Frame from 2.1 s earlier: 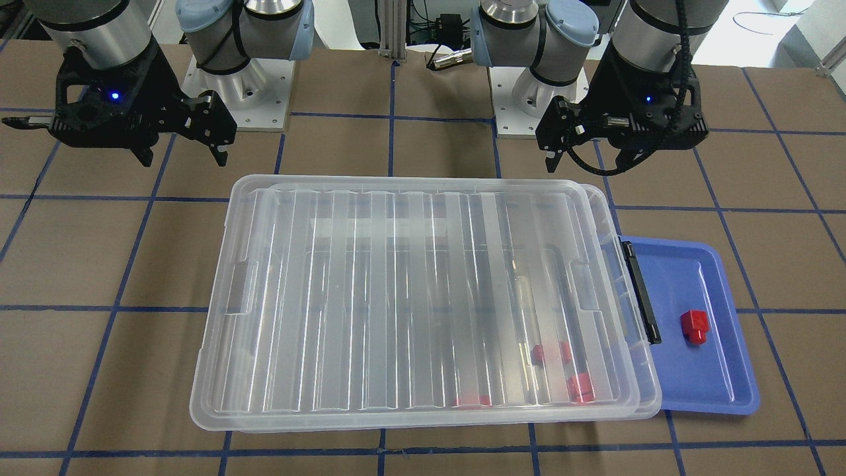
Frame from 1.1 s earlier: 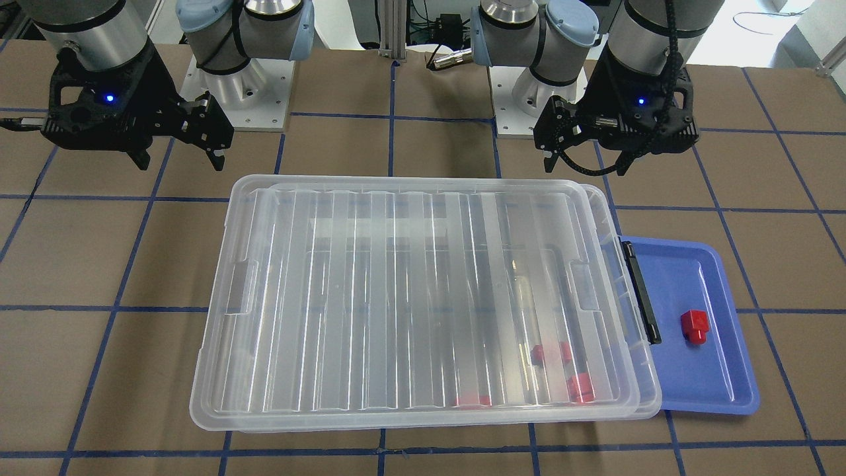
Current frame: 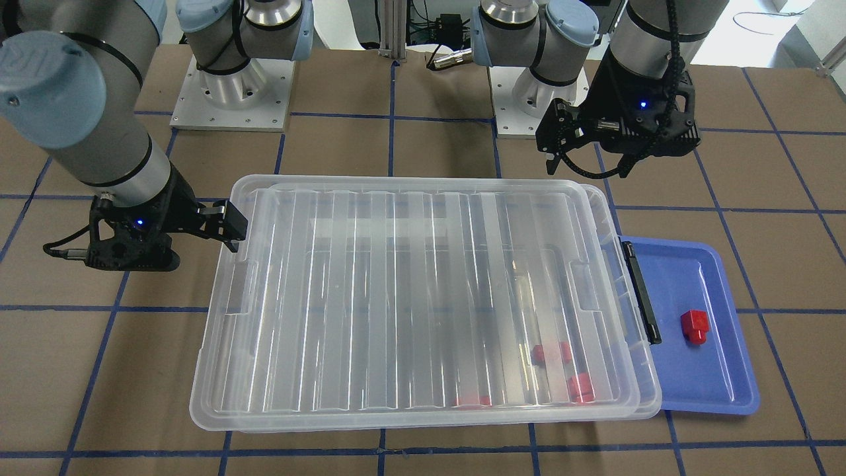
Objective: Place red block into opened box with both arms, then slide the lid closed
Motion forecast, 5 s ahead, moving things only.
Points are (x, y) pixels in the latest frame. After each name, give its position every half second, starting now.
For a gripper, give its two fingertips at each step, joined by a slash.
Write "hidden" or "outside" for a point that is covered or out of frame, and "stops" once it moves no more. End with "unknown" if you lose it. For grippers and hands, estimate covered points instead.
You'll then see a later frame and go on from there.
clear plastic lid: (422, 300) (422, 300) (419, 300) (386, 301) (357, 302) (330, 303) (311, 303) (292, 303) (277, 302) (266, 301) (262, 300)
robot's left gripper: (618, 176)/(553, 173) (618, 178)/(553, 176) (619, 180)/(554, 178) (619, 182)/(554, 180) (620, 183)/(555, 181) (664, 196)/(599, 193) (742, 262)/(683, 253) (750, 319)/(697, 308) (738, 336)/(690, 328) (724, 337)/(678, 330) (714, 335)/(670, 328)
robot's right gripper: (238, 259)/(177, 259) (238, 276)/(178, 275) (232, 289)/(172, 289) (205, 295)/(145, 291) (170, 298)/(111, 292) (145, 299)/(85, 294) (118, 297)/(56, 293) (101, 298)/(35, 296) (77, 296)/(8, 294) (65, 292)/outside (62, 281)/outside

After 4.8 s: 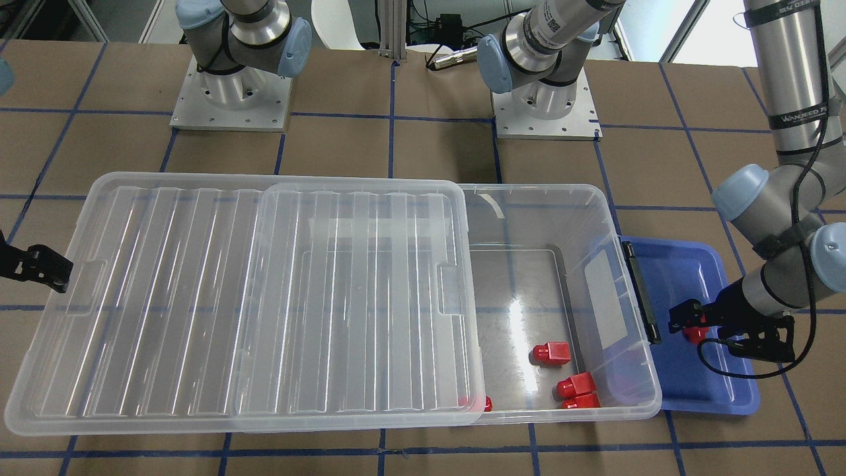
red block: (695, 327) (695, 326) (699, 322) (715, 312) (692, 301) (602, 290) (538, 288) (530, 289) (526, 290) stops
robot's left gripper: (716, 335)/(671, 329) (713, 332)/(672, 327) (702, 330)/(685, 328) (727, 316)/(708, 314) (695, 304)/(672, 300) (584, 288)/(563, 286) (544, 290)/(526, 289) (535, 291)/(518, 291) (543, 295)/(516, 295) (573, 278)/(522, 278) (594, 228)/(536, 227)
robot's right gripper: (62, 286)/outside (58, 261)/outside (58, 242)/outside (51, 245)/outside (54, 253)/outside (54, 254)/outside (55, 254)/outside (54, 254)/outside (52, 255)/outside (53, 255)/outside (67, 267)/outside

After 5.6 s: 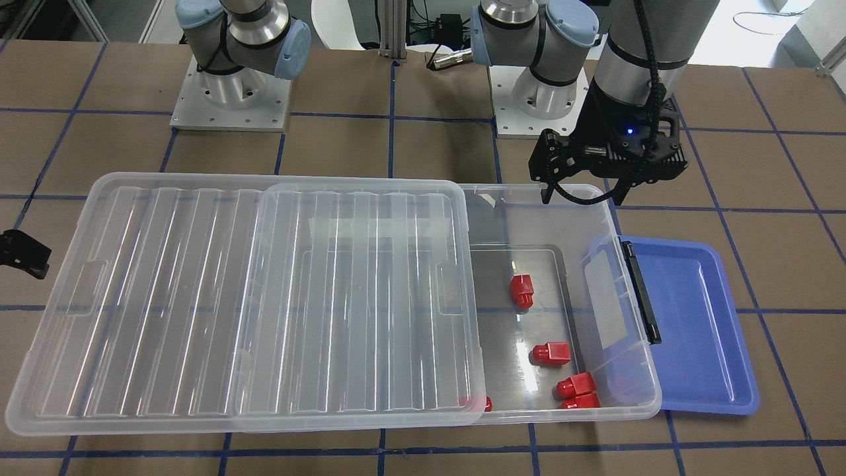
clear plastic lid: (262, 300) (262, 300) (262, 300) (268, 300) (292, 301) (318, 301) (350, 301) (381, 300) (403, 300) (417, 300) (426, 300)
robot's left gripper: (612, 202)/(547, 200) (626, 195)/(561, 194) (628, 176)/(563, 175) (627, 167)/(563, 167) stops
robot's right gripper: (41, 272)/outside (34, 278)/outside (48, 273)/outside (63, 270)/outside (81, 275)/(17, 273) (111, 279)/(45, 280) (145, 283)/(80, 281) (182, 284)/(119, 280) (206, 283)/(145, 279) (214, 283)/(154, 278) (197, 256)/(132, 249)

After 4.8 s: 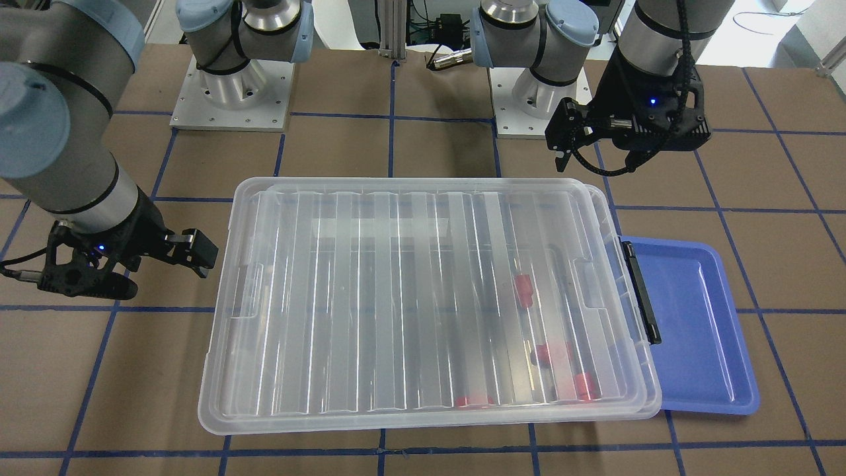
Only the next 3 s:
robot's right gripper: (205, 272)/(141, 265) (186, 219)/(117, 212) (212, 171)/(147, 162) (230, 159)/(164, 152) (222, 161)/(155, 154) stops

